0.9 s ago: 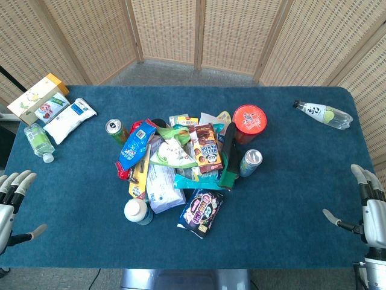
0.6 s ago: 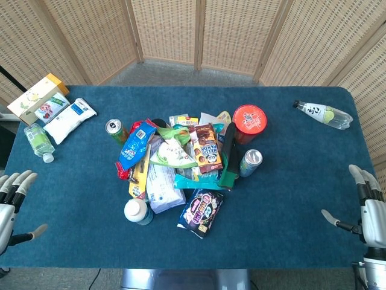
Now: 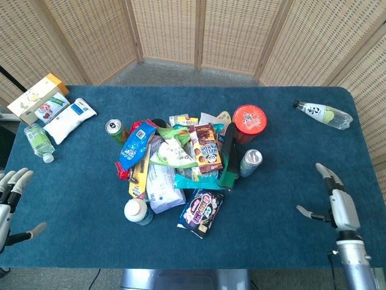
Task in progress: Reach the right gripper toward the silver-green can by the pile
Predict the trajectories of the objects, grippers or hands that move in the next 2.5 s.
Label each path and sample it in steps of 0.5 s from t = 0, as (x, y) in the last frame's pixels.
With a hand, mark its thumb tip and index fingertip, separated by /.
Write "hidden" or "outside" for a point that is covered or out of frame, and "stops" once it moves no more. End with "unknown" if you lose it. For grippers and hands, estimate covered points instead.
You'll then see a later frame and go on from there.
silver-green drink can: (250, 163) (250, 163) (250, 163) (247, 162) (257, 170) (271, 149)
green and black brush: (229, 157) (229, 157) (229, 157) (227, 156) (230, 156) (238, 159)
left robot hand: (46, 224)/(33, 172) (45, 221)/(32, 170) (43, 217)/(31, 167) (40, 215)/(25, 165) stops
right robot hand: (297, 207)/(317, 164) (262, 182)/(277, 143) (244, 177)/(258, 138) (233, 173)/(250, 135) (244, 169)/(252, 159) (255, 148)/(265, 137)

